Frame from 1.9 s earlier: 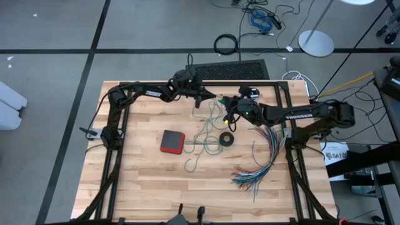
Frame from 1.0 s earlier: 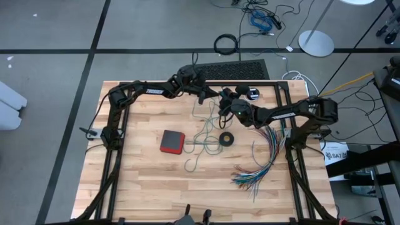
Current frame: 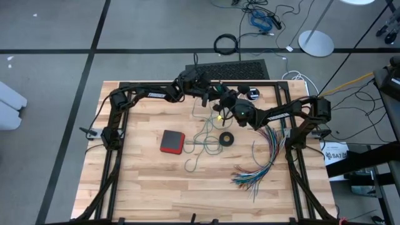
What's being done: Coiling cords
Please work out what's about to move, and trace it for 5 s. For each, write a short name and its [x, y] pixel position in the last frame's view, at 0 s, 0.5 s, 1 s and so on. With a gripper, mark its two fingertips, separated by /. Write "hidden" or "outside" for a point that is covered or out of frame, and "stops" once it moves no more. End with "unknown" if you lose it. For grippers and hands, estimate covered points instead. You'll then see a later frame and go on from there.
robot's left gripper: [225, 98]/[225, 99] [225, 101]/[224, 102] [219, 101]/[219, 102] [221, 104]/[220, 105] [219, 102]/[217, 105] [218, 94]/[214, 99] [222, 100]/[218, 106] stops
robot's right gripper: [222, 85]/[222, 85] [224, 78]/[224, 78] [226, 74]/[226, 74] [225, 73]/[225, 73] [225, 75]/[225, 75] [221, 78]/[221, 78] [220, 79]/[220, 79] stops

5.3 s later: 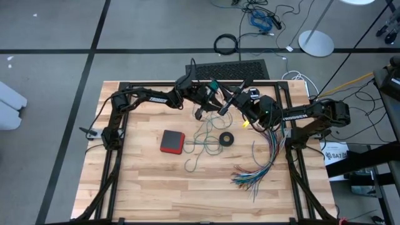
robot's left gripper: [224, 108]/[223, 110] [223, 110]/[222, 112] [224, 105]/[224, 105] [220, 104]/[220, 104] [219, 105]/[219, 105] [219, 107]/[219, 107] [223, 108]/[223, 108] [228, 107]/[228, 107] [232, 101]/[232, 101] [232, 90]/[232, 91] [230, 88]/[230, 88]
robot's right gripper: [219, 82]/[219, 82] [218, 82]/[218, 82] [216, 86]/[216, 86] [217, 99]/[217, 99] [224, 106]/[224, 106] [229, 107]/[229, 107] [230, 105]/[230, 105] [228, 96]/[228, 96] [229, 86]/[229, 86] [229, 74]/[229, 74] [228, 68]/[228, 68]

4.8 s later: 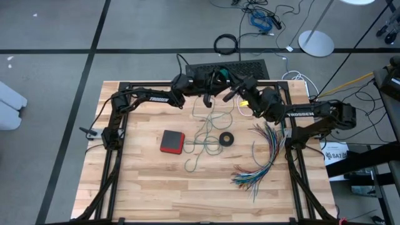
robot's left gripper: [231, 88]/[231, 88] [227, 90]/[227, 90] [226, 89]/[225, 92] [227, 94]/[226, 98] [229, 95]/[228, 99] [228, 93]/[227, 95] [221, 84]/[221, 84] [216, 79]/[215, 79] [215, 81]/[215, 81] [219, 87]/[219, 87] [216, 83]/[216, 83]
robot's right gripper: [229, 70]/[229, 70] [228, 68]/[228, 68] [228, 64]/[228, 64] [227, 62]/[227, 62] [226, 63]/[226, 63] [224, 67]/[224, 67] [218, 77]/[218, 77] [223, 85]/[223, 84] [229, 87]/[229, 87] [228, 81]/[228, 81] [223, 83]/[223, 83]

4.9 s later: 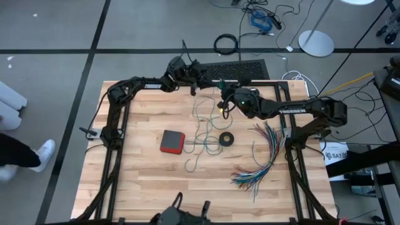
robot's left gripper: [217, 86]/[217, 86] [212, 78]/[212, 78] [208, 74]/[208, 74] [208, 74]/[208, 74] [212, 80]/[212, 80] [214, 85]/[214, 85] [222, 99]/[222, 99] [228, 90]/[228, 90] [224, 87]/[224, 88] [217, 85]/[217, 87] [213, 94]/[213, 96]
robot's right gripper: [223, 81]/[223, 81] [221, 89]/[221, 89] [221, 90]/[221, 90] [224, 90]/[224, 90] [227, 87]/[227, 87] [228, 86]/[228, 86] [229, 81]/[229, 81] [227, 76]/[227, 76] [224, 74]/[224, 74] [220, 79]/[220, 79] [219, 86]/[219, 86]

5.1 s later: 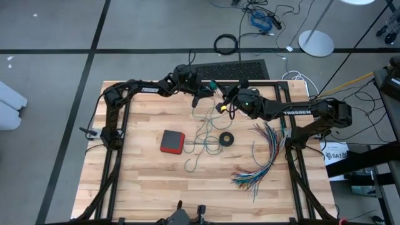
robot's left gripper: [213, 94]/[213, 96] [213, 94]/[213, 96] [212, 99]/[212, 101] [211, 108]/[211, 110] [202, 111]/[201, 114] [201, 101]/[201, 106] [195, 84]/[197, 89] [199, 102]/[199, 106] [207, 109]/[207, 113] [207, 111]/[208, 115] [208, 108]/[210, 112]

